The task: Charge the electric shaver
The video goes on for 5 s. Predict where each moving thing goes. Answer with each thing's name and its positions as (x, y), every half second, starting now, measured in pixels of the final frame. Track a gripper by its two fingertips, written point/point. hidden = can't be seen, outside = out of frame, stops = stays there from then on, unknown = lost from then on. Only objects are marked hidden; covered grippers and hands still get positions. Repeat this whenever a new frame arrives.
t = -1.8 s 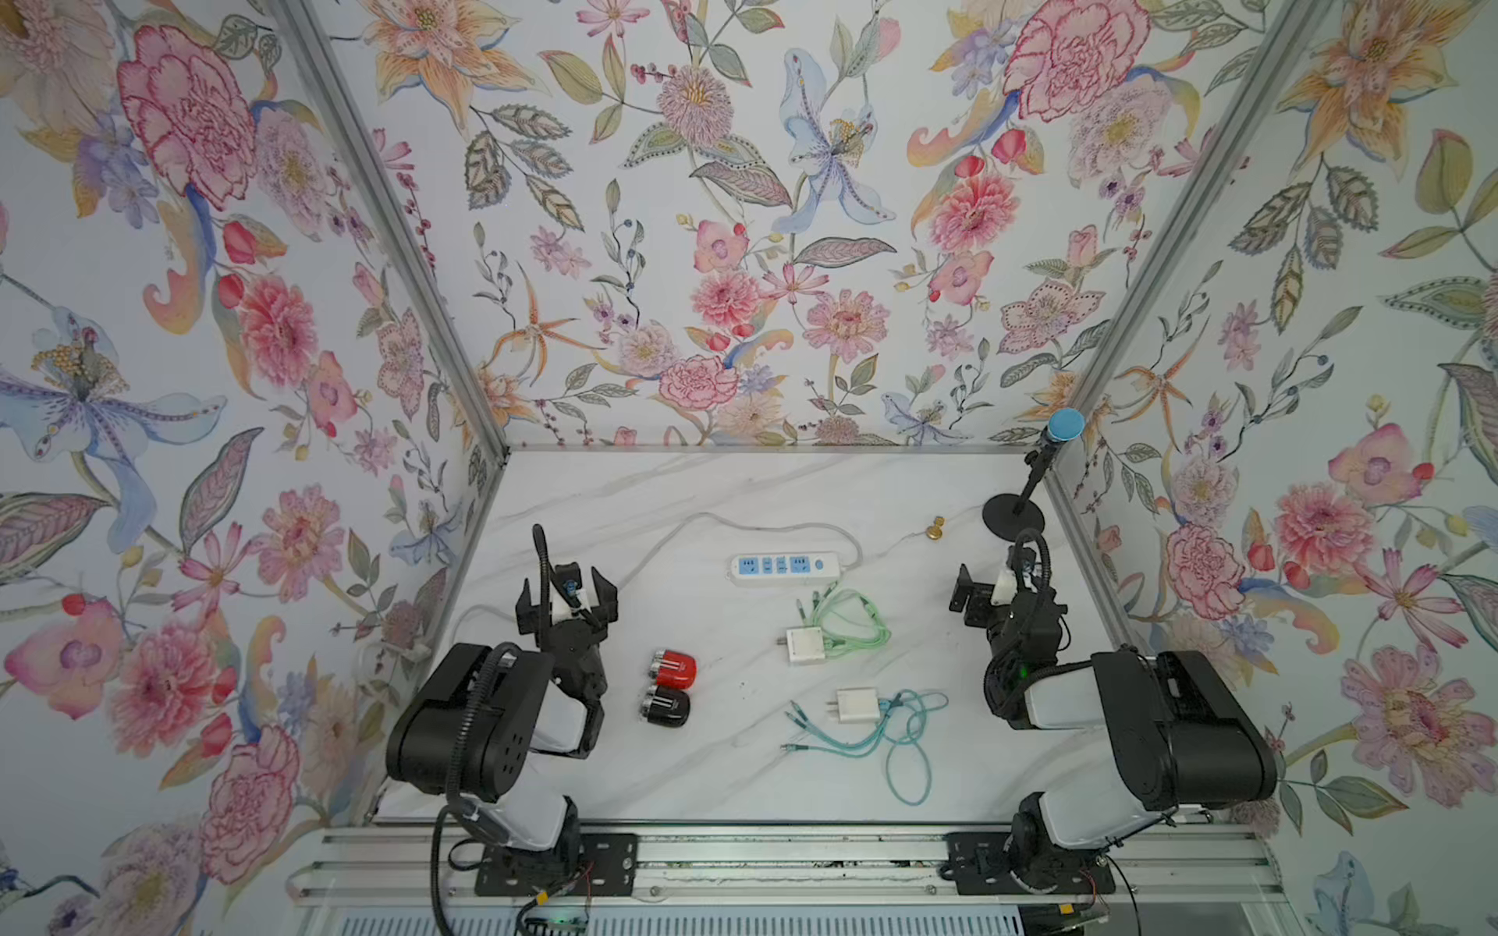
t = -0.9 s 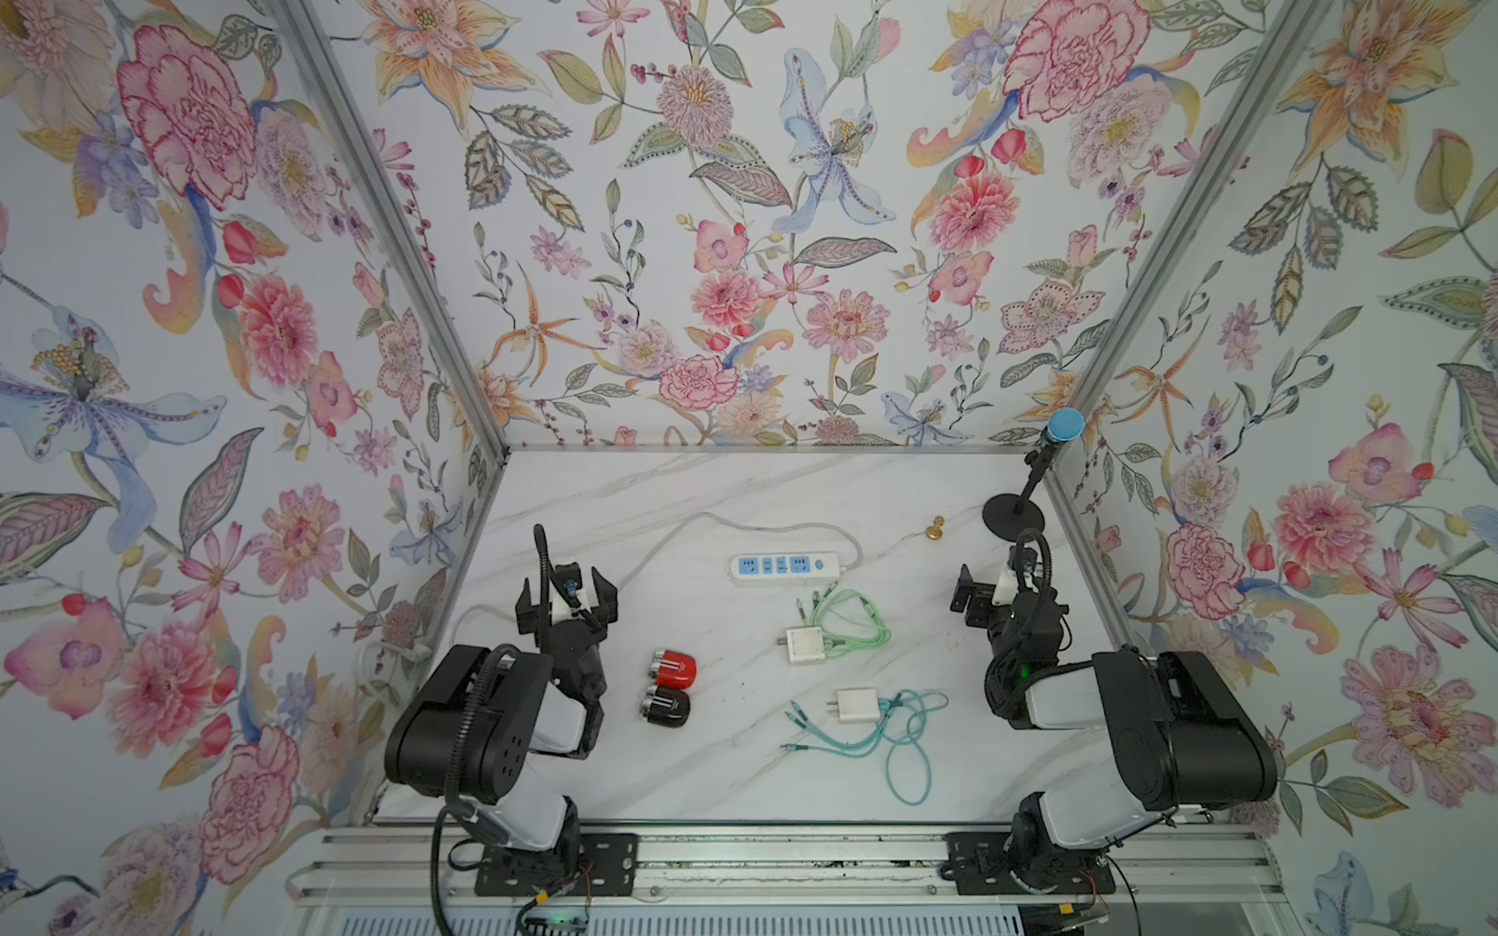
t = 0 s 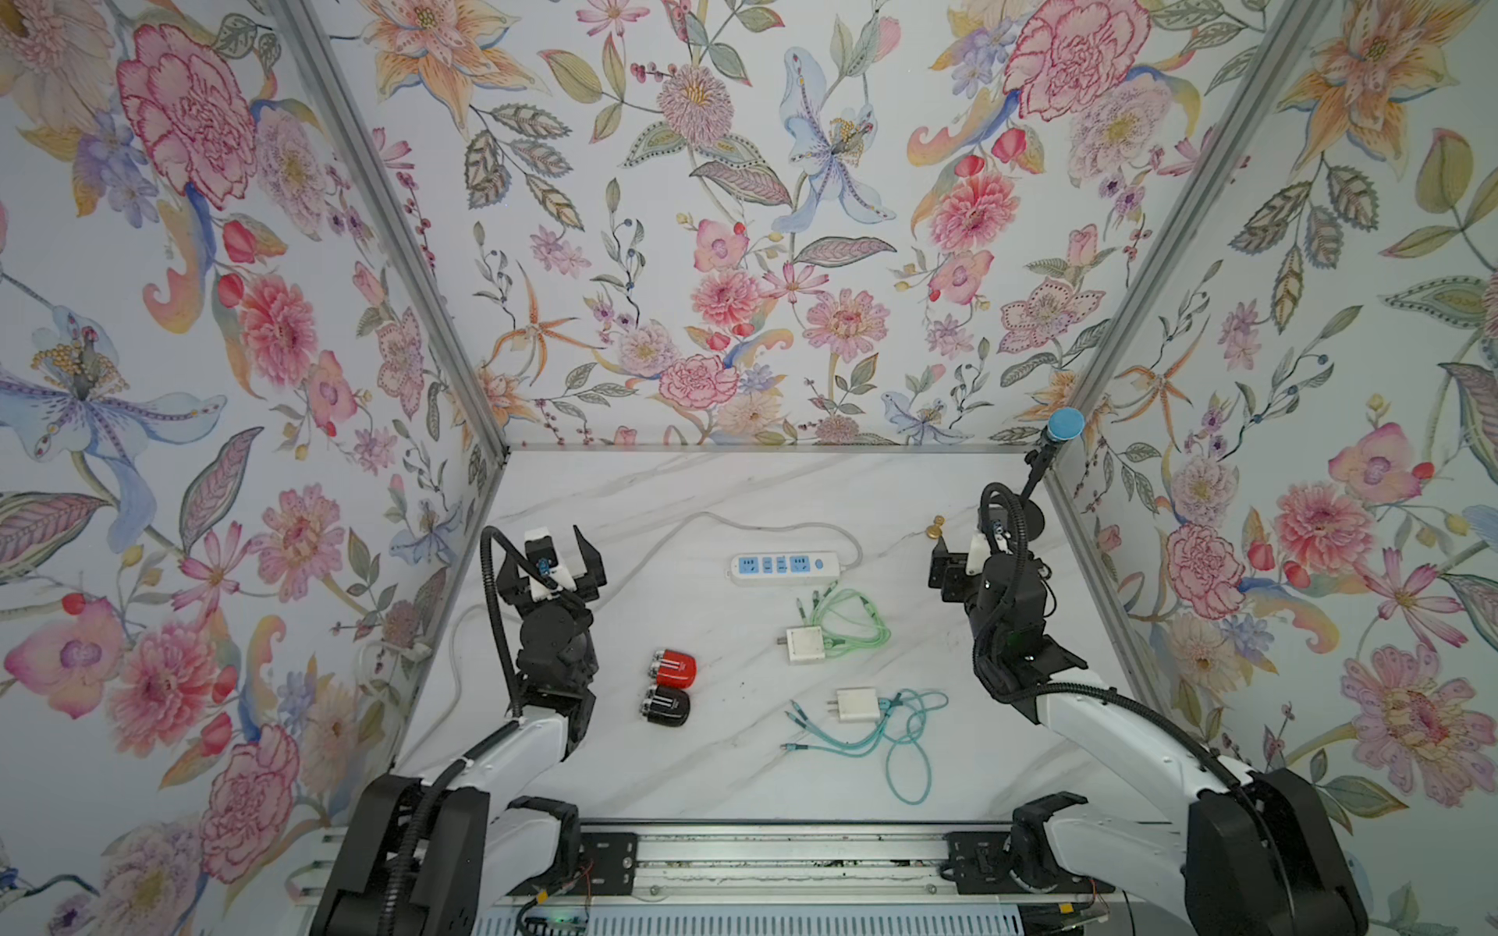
robot's left gripper: (515, 546)/(576, 531) (611, 527)/(667, 532) (691, 535)/(739, 557) (761, 570)/(786, 595) (775, 588)/(785, 601) (784, 608)/(784, 608) (789, 613)/(789, 613) (794, 617)/(794, 617) (794, 626)/(794, 627) (791, 623)/(791, 623) (774, 607)/(779, 614)
robot's right gripper: (943, 540)/(1000, 541) (892, 620)/(941, 611) (853, 653)/(895, 648) (835, 648)/(871, 656) (831, 648)/(857, 657) (829, 641)/(852, 649) (824, 639)/(844, 648) (816, 631)/(833, 641) (815, 629)/(822, 634) (819, 622)/(821, 623) (821, 608)/(828, 610)

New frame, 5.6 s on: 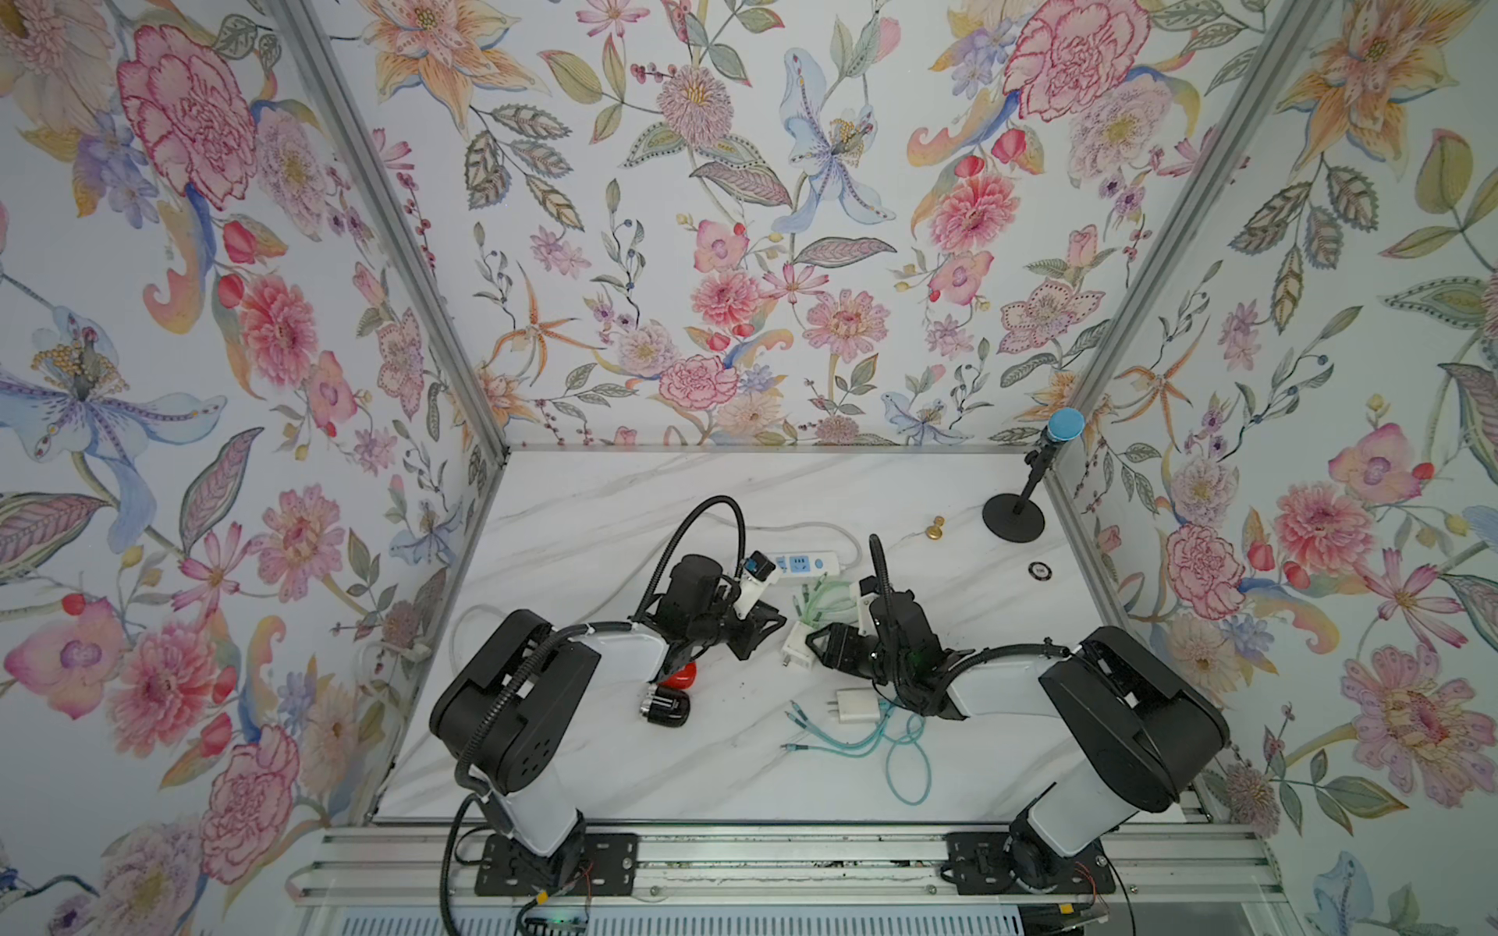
robot's left gripper: (778, 614)/(785, 622) (778, 633)/(784, 639) (783, 627)/(789, 633) (784, 622)/(789, 627) (767, 629)/(773, 635) (783, 641)/(789, 647) (785, 643)/(791, 648) (782, 652)/(786, 657) (786, 642)/(792, 648) stops

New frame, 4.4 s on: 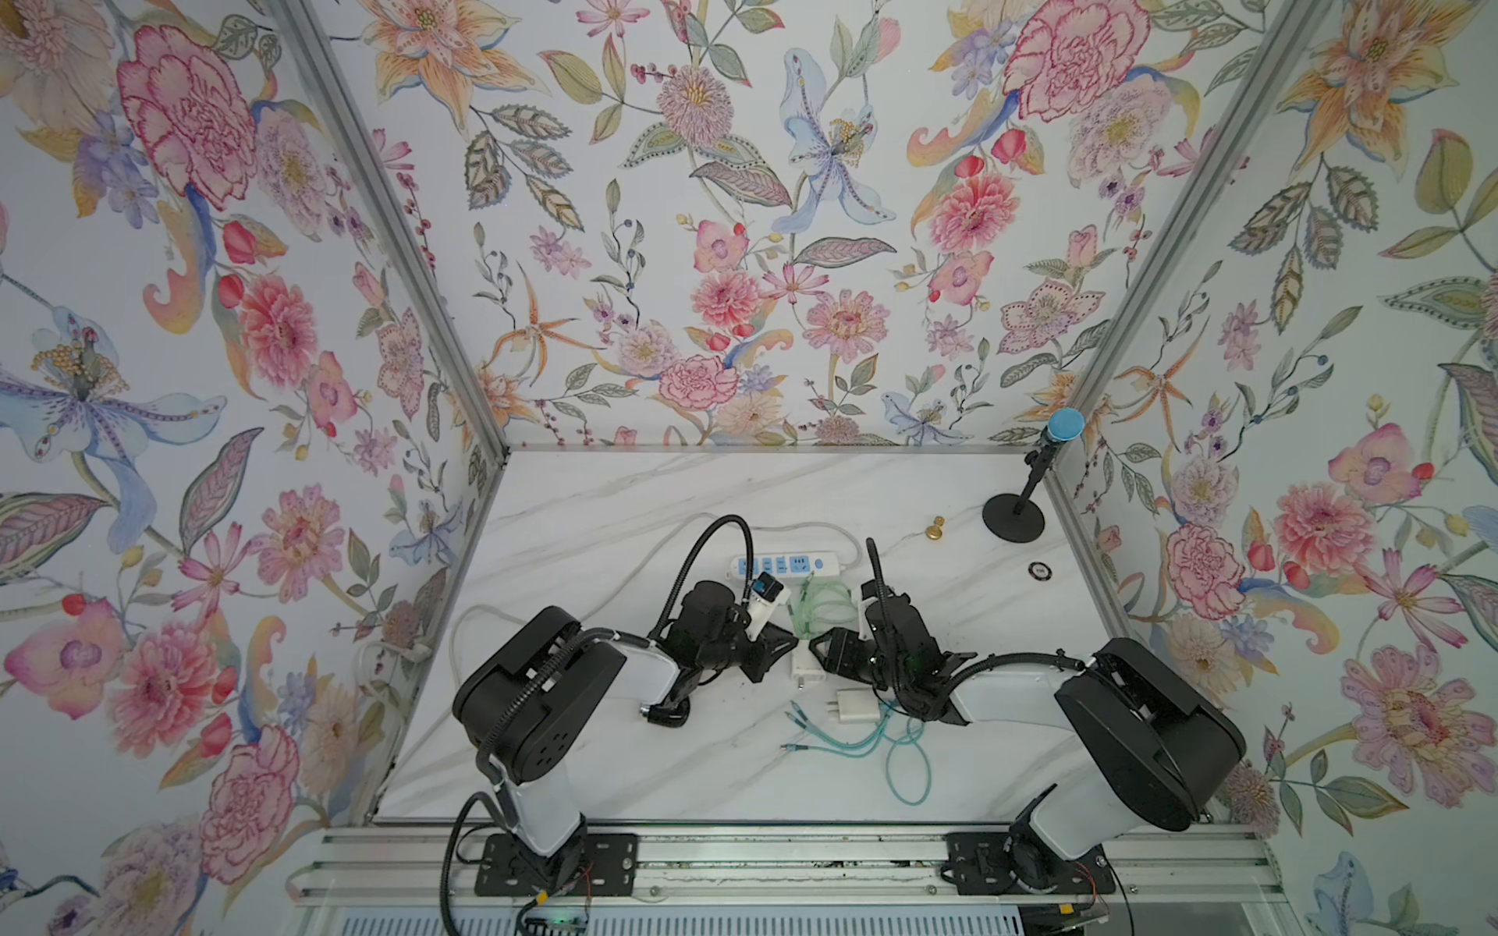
white charger block: (808, 660) (808, 660) (808, 660) (809, 657) (812, 639) (812, 618) (812, 620) (809, 616) stops
light green cable: (826, 606) (826, 606) (826, 606) (827, 605) (831, 595) (834, 581) (829, 576) stops
robot's left gripper: (792, 638)/(798, 643) (789, 642)/(797, 648) (791, 641)/(797, 647) (788, 638)/(796, 646) (775, 628)/(788, 640) (785, 616)/(795, 630) stops
robot's right gripper: (811, 644)/(831, 651) (811, 644)/(832, 651) (805, 649)/(825, 656) (811, 644)/(821, 649) (816, 620)/(827, 623) (817, 608)/(828, 608) (819, 612)/(828, 611) (815, 611)/(824, 609) (812, 606)/(820, 604) stops

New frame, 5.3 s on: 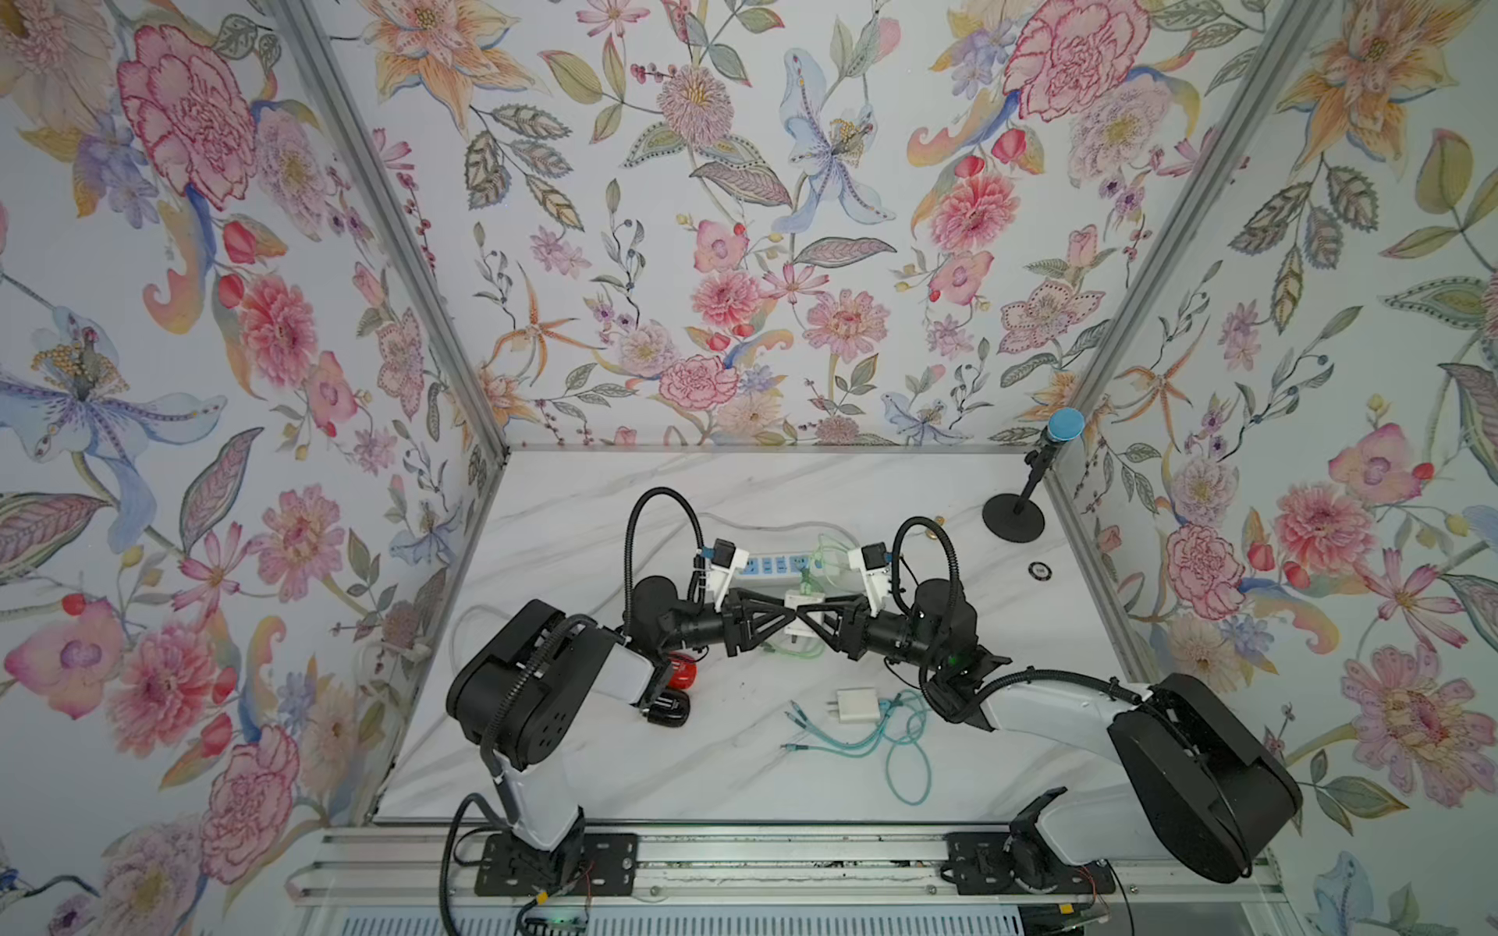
white charger block: (801, 613) (805, 615) (801, 583) (801, 559) (808, 550) (810, 549) (804, 555) stops
robot's left gripper: (791, 608)/(796, 616) (787, 607)/(795, 620) (740, 567)/(759, 582) (708, 564)/(731, 576) (690, 560)/(715, 568) (678, 559)/(705, 566) stops
robot's right gripper: (797, 611)/(806, 606) (796, 614)/(805, 610) (799, 572)/(812, 570) (788, 547)/(803, 545) (797, 540)/(812, 539) (797, 533)/(813, 531) (791, 537)/(806, 536) (786, 548)/(801, 547) stops

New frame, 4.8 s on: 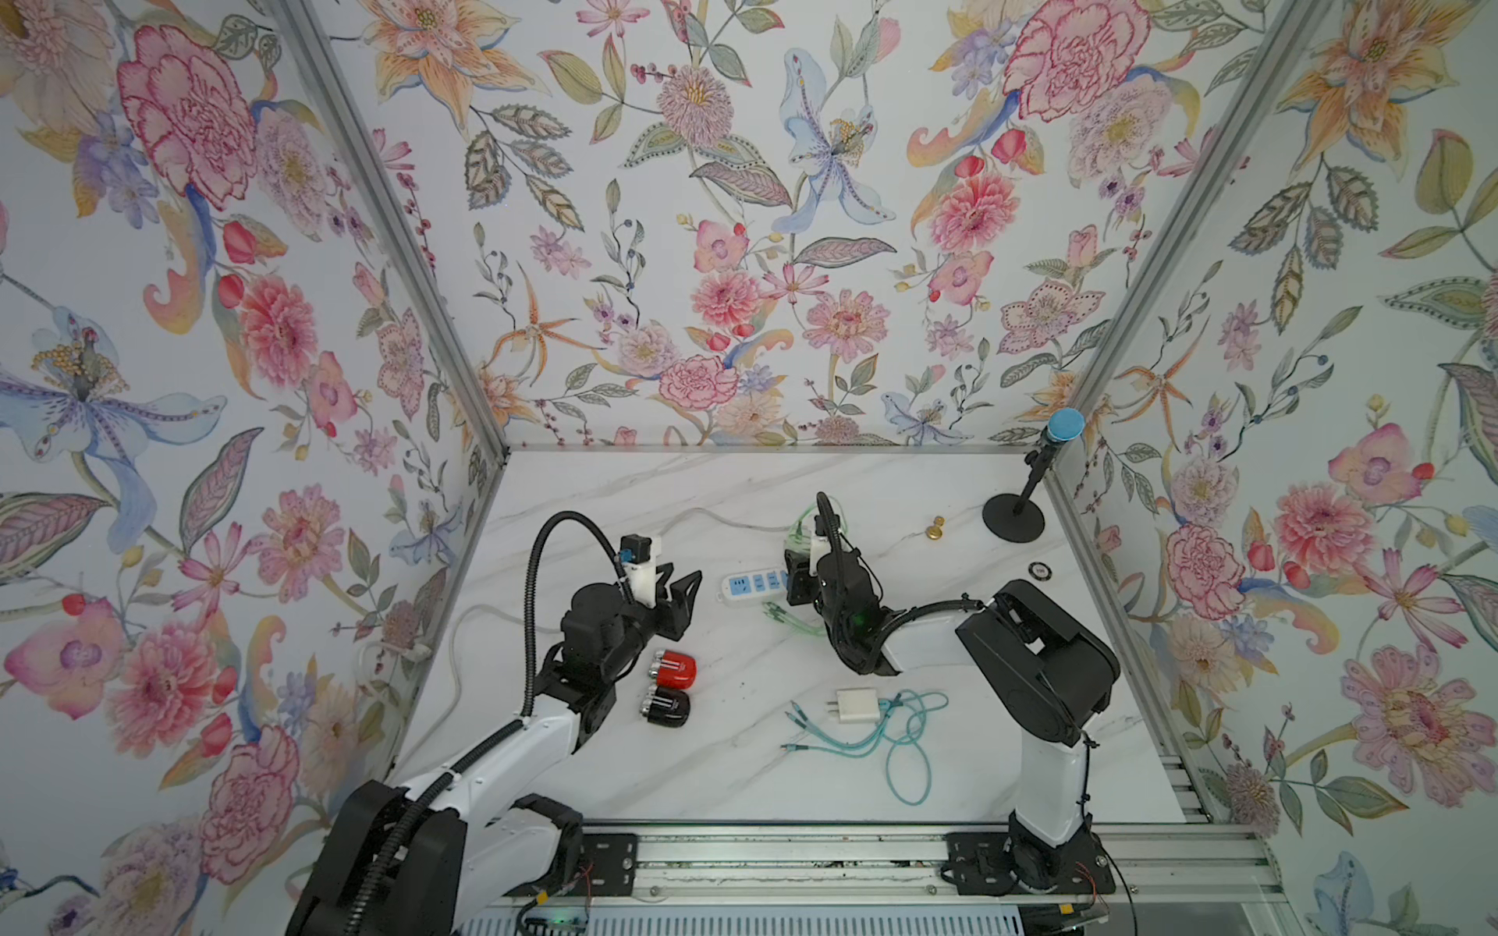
white charger block: (801, 564) (801, 564) (793, 570) (786, 583) hidden hidden (805, 608) (803, 608) hidden hidden hidden
light green cable: (812, 571) (812, 571) (811, 573) (808, 575) (811, 580) (818, 586) (827, 597) (829, 599) (831, 603) (826, 592) (824, 592)
white and blue power strip: (775, 580) (775, 580) (772, 585) (767, 597) (765, 611) (769, 617) (782, 624) (782, 622) (776, 613) (779, 597) (780, 592)
robot's left gripper: (673, 567)/(699, 574) (673, 567)/(699, 574) (673, 567)/(699, 574) (671, 568)/(698, 575) (666, 574)/(693, 582) (660, 576)/(688, 583) (660, 579)/(687, 586) (659, 580)/(686, 587) (653, 575)/(681, 581) (644, 569)/(671, 573) (640, 564)/(668, 568)
robot's right gripper: (788, 552)/(804, 550) (787, 549)/(803, 548) (784, 553)/(800, 552) (775, 571)/(792, 569) (774, 584)/(792, 581) (777, 588)/(795, 585) (798, 604)/(815, 601) (795, 605)/(812, 602) (792, 610)/(809, 608) (790, 589)/(807, 587) (791, 587)/(811, 583)

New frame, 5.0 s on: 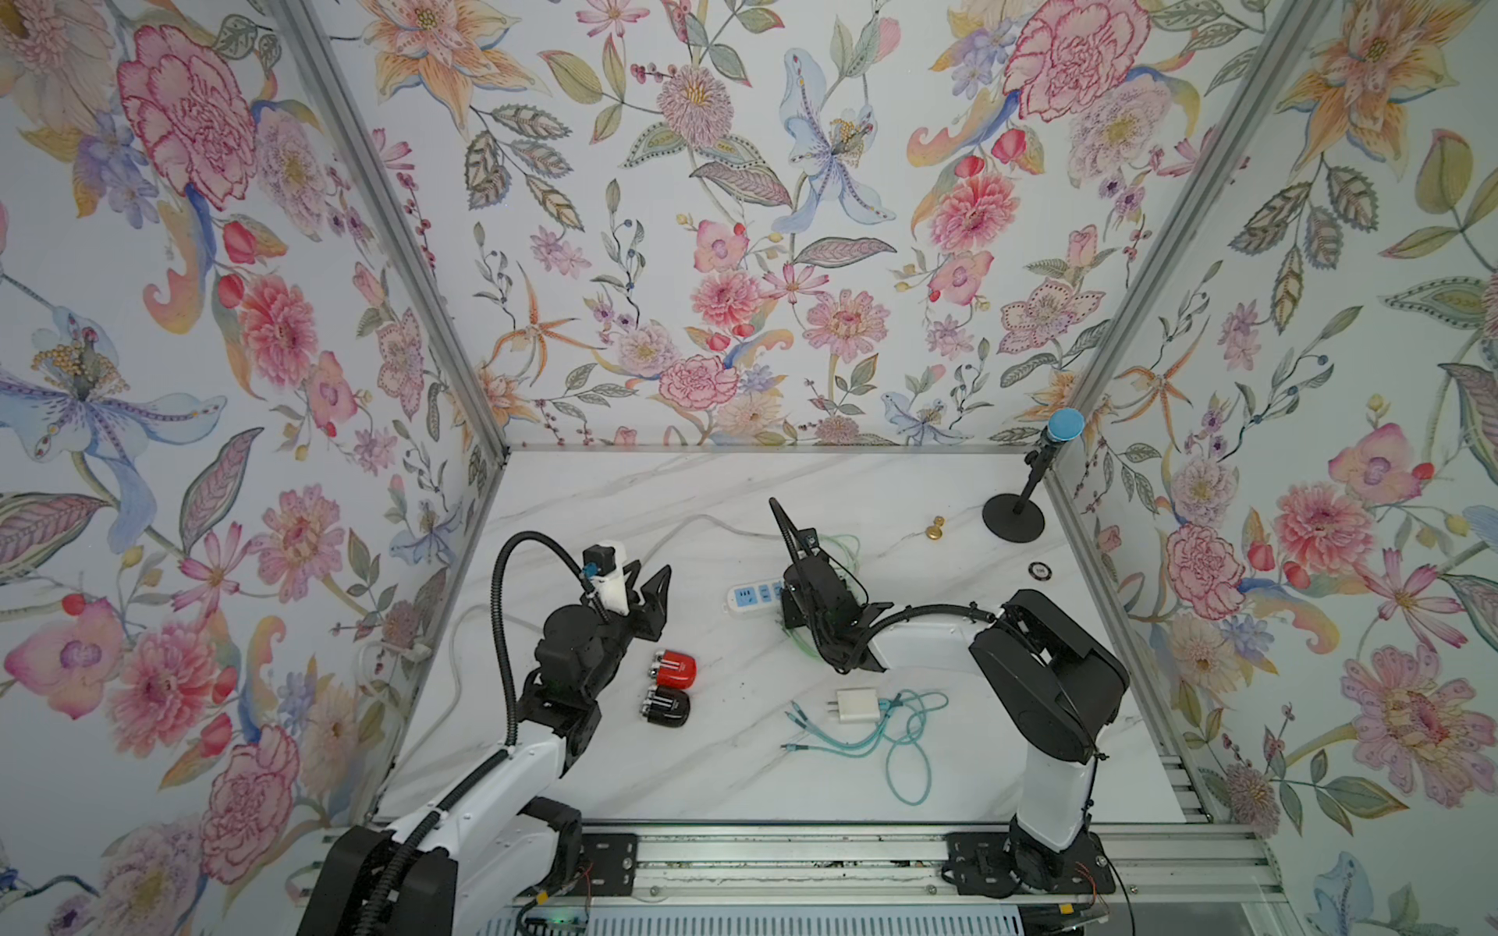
robot's right gripper: (791, 585)/(809, 582) (803, 614)/(832, 605) (809, 602)/(845, 595) (798, 687)/(823, 673) (784, 645)/(795, 637) (782, 632)/(792, 626) (786, 632)/(796, 626) (795, 632)/(798, 630) (819, 666)/(823, 664) (824, 658)/(836, 651) (795, 657)/(802, 651)

